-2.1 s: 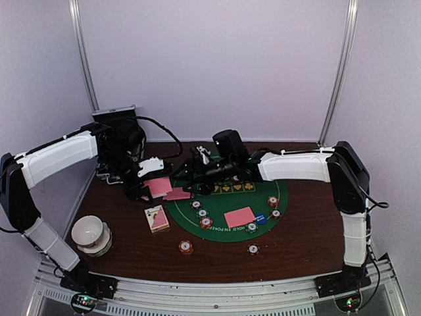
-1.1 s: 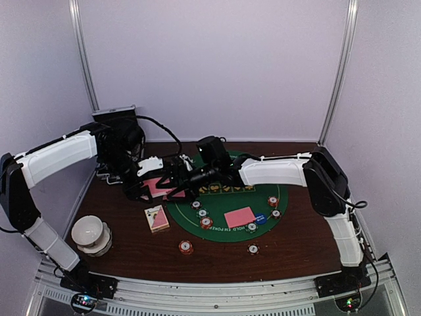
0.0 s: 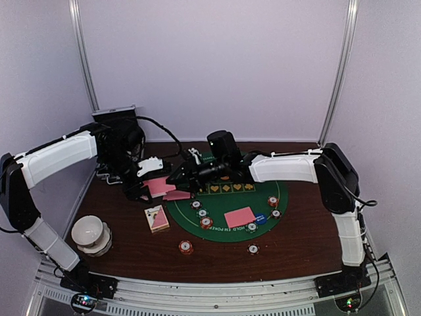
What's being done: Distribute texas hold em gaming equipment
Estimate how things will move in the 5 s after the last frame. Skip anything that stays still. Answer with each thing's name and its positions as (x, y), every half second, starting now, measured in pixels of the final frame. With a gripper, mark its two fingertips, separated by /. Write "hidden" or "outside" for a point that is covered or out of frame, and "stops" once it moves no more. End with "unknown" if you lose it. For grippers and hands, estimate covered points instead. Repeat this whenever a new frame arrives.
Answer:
pink-backed playing card: (160, 185) (164, 182) (189, 182) (229, 203) (238, 215) stops
robot's right gripper: (168, 182)/(171, 187) (171, 184)/(171, 184) (195, 176)/(195, 176) (238, 203)/(238, 203) (248, 213)/(248, 213) (250, 210)/(255, 211) (241, 190)/(255, 195) (178, 180)/(191, 192) (162, 176)/(173, 190) (151, 183)/(162, 197) (161, 185)/(169, 196)

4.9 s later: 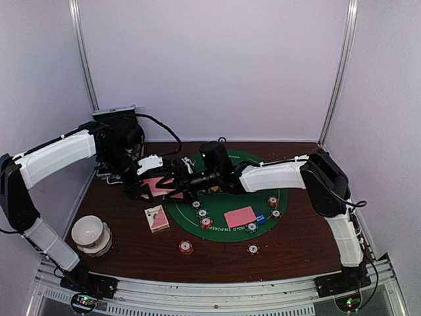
pink-backed face card: (157, 184) (161, 182) (163, 181) (165, 181) (172, 178) (191, 171) (210, 165) hidden hidden hidden (212, 191)
robot's right gripper: (158, 186)/(166, 198) (165, 182)/(171, 191) (169, 181)/(174, 188) (175, 181)/(178, 185) (177, 176)/(177, 176) (181, 173)/(181, 173) (212, 154)/(212, 154) (220, 169)/(220, 169) (216, 186)/(216, 186) (213, 202)/(214, 180) (213, 160)/(229, 139)

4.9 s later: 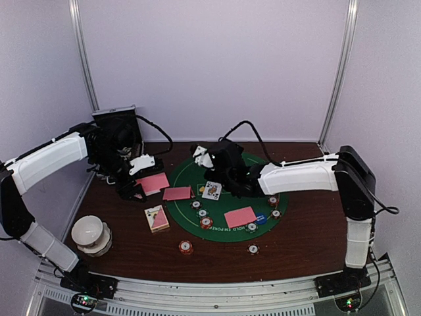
pink-backed number card: (155, 182) (155, 182) (156, 182) (156, 182) (156, 182) (156, 182) (156, 182) (156, 182) (162, 179) (175, 173) (212, 155)
robot's right gripper: (212, 166)/(226, 143) (226, 135)/(252, 123) (224, 142)/(248, 145) (193, 164)/(211, 178) (173, 174)/(188, 191) (159, 178)/(172, 195) (158, 183)/(167, 194) (162, 183)/(166, 188) (164, 181)/(164, 182) (177, 173)/(177, 173) (220, 152)/(220, 152)

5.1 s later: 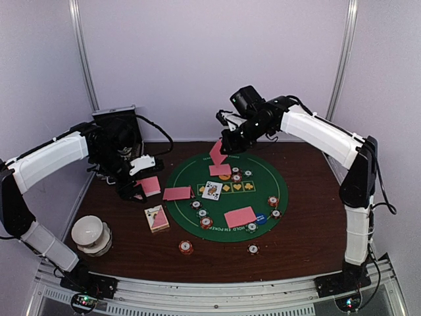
pink-backed number card: (218, 152) hidden hidden hidden (214, 190) stops
robot's right gripper: (222, 153)/(222, 153) (225, 174)/(225, 174) (218, 185)/(218, 184) (216, 195)/(218, 178) (214, 176)/(226, 151) (189, 153)/(213, 150) (164, 170)/(182, 183) (159, 174)/(174, 189) (155, 180)/(169, 195) (148, 174)/(159, 191) (147, 179)/(156, 194)

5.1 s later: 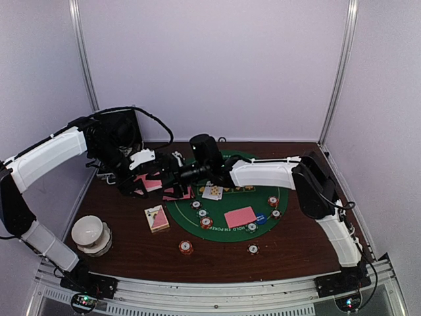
pink-backed number card: (149, 180) (155, 179) (160, 178) (169, 176) (196, 171) (224, 167) hidden hidden hidden (224, 190) (224, 190)
robot's right gripper: (148, 178)/(157, 193) (158, 176)/(165, 188) (161, 174)/(164, 181) (170, 173)/(170, 173) (196, 160)/(196, 160) (231, 161)/(231, 161) (222, 182)/(222, 182) (219, 196)/(222, 180) (216, 177)/(230, 154) (203, 154)/(226, 153) (172, 177)/(189, 189)

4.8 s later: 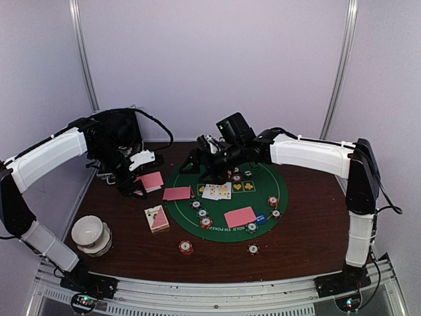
pink-backed playing card: (151, 180) (152, 180) (153, 178) (153, 178) (155, 178) (155, 178) (155, 178) (162, 176) (182, 172) (226, 168) (234, 179)
robot's right gripper: (179, 173)/(198, 182) (162, 176)/(177, 191) (153, 176)/(166, 192) (150, 178)/(161, 193) (157, 178)/(165, 190) (159, 176)/(166, 186) (161, 176)/(162, 179) (169, 173)/(169, 173) (191, 162)/(191, 163) (234, 162)/(234, 162) (243, 183)/(243, 183)

